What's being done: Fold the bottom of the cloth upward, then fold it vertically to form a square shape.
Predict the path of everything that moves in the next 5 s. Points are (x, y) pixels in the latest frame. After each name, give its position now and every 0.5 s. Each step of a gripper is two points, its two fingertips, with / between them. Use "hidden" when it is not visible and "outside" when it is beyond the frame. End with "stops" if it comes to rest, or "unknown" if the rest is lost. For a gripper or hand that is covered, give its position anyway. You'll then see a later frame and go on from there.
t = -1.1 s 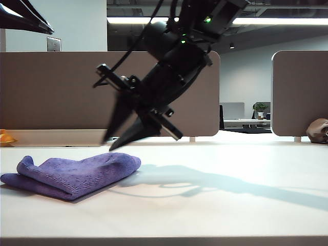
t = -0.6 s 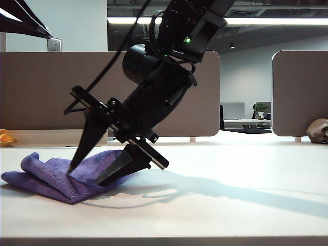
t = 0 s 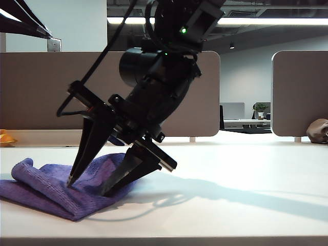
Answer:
robot's left gripper: (53, 34)/(53, 34) (50, 11)/(50, 11) outside outside outside outside outside outside outside outside outside
robot's right gripper: (66, 190)/(96, 208) (71, 145)/(93, 157) (87, 67)/(90, 69) outside outside outside outside outside (316, 33)/(318, 34) (317, 80)/(319, 81) (317, 81)/(319, 82)

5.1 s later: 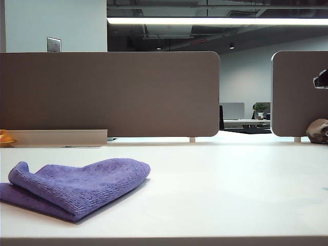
robot's right gripper: (317, 81)/(319, 82) outside outside outside outside stops

